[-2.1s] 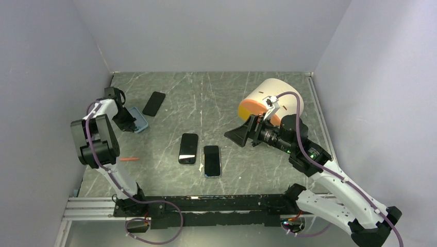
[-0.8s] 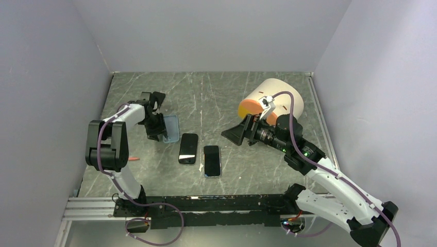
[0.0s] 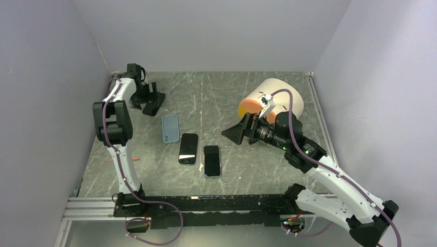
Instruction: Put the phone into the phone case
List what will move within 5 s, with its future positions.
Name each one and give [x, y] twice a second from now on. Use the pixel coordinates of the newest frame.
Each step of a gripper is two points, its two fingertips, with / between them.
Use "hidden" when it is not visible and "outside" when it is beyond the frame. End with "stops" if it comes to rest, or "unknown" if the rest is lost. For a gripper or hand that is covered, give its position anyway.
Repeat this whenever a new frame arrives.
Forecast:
black phone: [154, 104] [154, 104] [154, 104] [154, 104] [154, 110] [150, 121] [151, 120] [166, 118] [183, 123] [194, 129] [200, 136]
robot's left gripper: [142, 109]/[158, 105] [144, 102]/[159, 101] [145, 104]/[160, 104] [148, 105]/[161, 106] [148, 111]/[161, 112] [147, 125]/[159, 122] [143, 125]/[154, 119] [161, 120]/[173, 118] [179, 124]/[191, 129] [188, 129]/[198, 138] [193, 132]/[202, 143]
robot's right gripper: [223, 131]/[236, 129] [223, 130]/[237, 128] [223, 129]/[237, 128] [224, 129]/[237, 127] [223, 129]/[237, 127] [200, 113]/[215, 111] [185, 113]/[199, 109] [187, 107]/[200, 104] [197, 103]/[207, 103] [195, 115]/[203, 115] [198, 126]/[203, 126]

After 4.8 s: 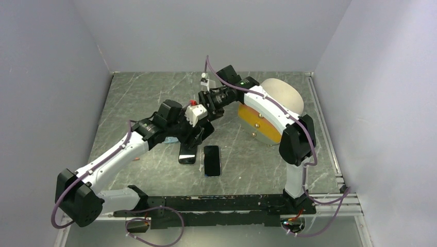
black phone: [199, 134] [201, 138] [199, 129] [193, 111] [184, 117] [181, 120] [180, 118] [176, 122] [174, 126] stops
robot's left gripper: [192, 131]/[201, 141] [193, 132]/[201, 144] [180, 123]/[196, 132] [146, 119]/[158, 114] [150, 132]/[154, 126] [155, 133]/[159, 128] [162, 136]/[165, 132] [165, 134]/[167, 132] stops
robot's right gripper: [196, 123]/[203, 123] [202, 130]/[203, 130] [201, 121]/[202, 121] [198, 106]/[199, 106] [185, 113]/[185, 114] [186, 116]/[187, 116] [186, 114]/[186, 115] [181, 120]/[182, 121] [178, 129]/[179, 130] [178, 136]/[179, 136] [176, 132]/[177, 132]

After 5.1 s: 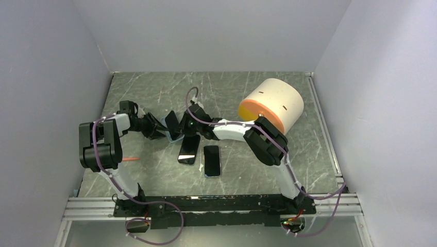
robot's left gripper: [165, 135]/[168, 130] [159, 129]/[164, 122] [158, 132]/[163, 125] [158, 133]/[163, 126] [158, 132]/[163, 125] [148, 127]/[152, 120] [154, 127]/[156, 122] [160, 129]/[162, 124] stops
robot's right gripper: [177, 131]/[178, 131] [175, 130]/[176, 130] [174, 132]/[175, 133] [176, 132]/[183, 133] [178, 126]/[184, 126] [173, 119]/[186, 118] [177, 119]/[184, 119] [178, 120]/[181, 120] [176, 121]/[177, 121] [174, 122]/[175, 122] [171, 124]/[176, 123]

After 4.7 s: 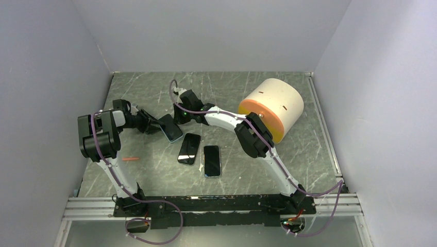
black phone: [171, 128] [171, 128] [170, 128] [168, 129] [166, 129] [164, 129] [163, 129] [162, 130] [162, 131] stops
robot's left gripper: [161, 129]/[163, 123] [158, 130]/[162, 124] [158, 131]/[161, 125] [159, 134]/[163, 129] [160, 134]/[163, 129] [161, 135]/[163, 131] [160, 136]/[163, 130] [159, 137]/[164, 129] [159, 137]/[164, 130] [160, 139]/[164, 133] [160, 139]/[163, 134]
robot's right gripper: [174, 123]/[175, 122] [170, 125]/[178, 123] [169, 128]/[180, 127] [165, 129]/[176, 130] [164, 126]/[174, 129] [164, 123]/[173, 128] [163, 122]/[172, 128] [163, 122]/[171, 128] [164, 124]/[170, 129] [161, 132]/[167, 136] [165, 136]/[167, 137]

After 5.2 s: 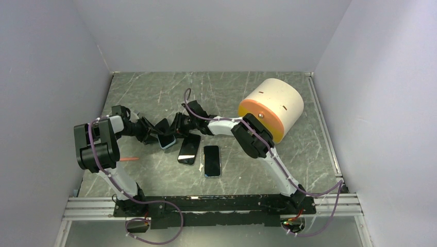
robot's right gripper: [165, 136]/[167, 137] [163, 134]/[168, 138] [163, 135]/[168, 138] [167, 136]/[168, 138] [166, 135]/[170, 137] [164, 133]/[169, 135] [164, 133]/[170, 134] [167, 135]/[171, 135] [171, 135]/[172, 135] stops

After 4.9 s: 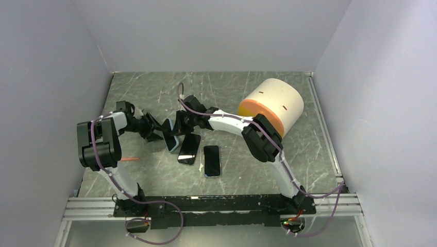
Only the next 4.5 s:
light blue phone case: [171, 135] [175, 122] [185, 110] [183, 111] [184, 113] [184, 113] [184, 112] [188, 117] [193, 123] [194, 126]
black phone: [169, 135] [174, 122] [185, 110] [183, 111] [184, 113] [184, 113] [184, 112] [188, 117] [193, 123] [194, 126]
robot's left gripper: [162, 138]/[167, 130] [159, 121]/[165, 114] [173, 115]/[176, 108] [178, 108]/[179, 104] [180, 108]/[180, 108] [180, 107]/[180, 107] [182, 109]/[183, 107] [187, 111]/[188, 111] [194, 119]/[194, 119] [195, 121]/[195, 121]
robot's right gripper: [173, 135]/[173, 135] [179, 122]/[180, 122] [191, 112]/[192, 112] [189, 111]/[189, 112] [190, 118]/[192, 120] [192, 124]/[193, 124] [192, 124]/[192, 124] [195, 114]/[200, 115] [199, 102]/[202, 102] [200, 108]/[202, 108]

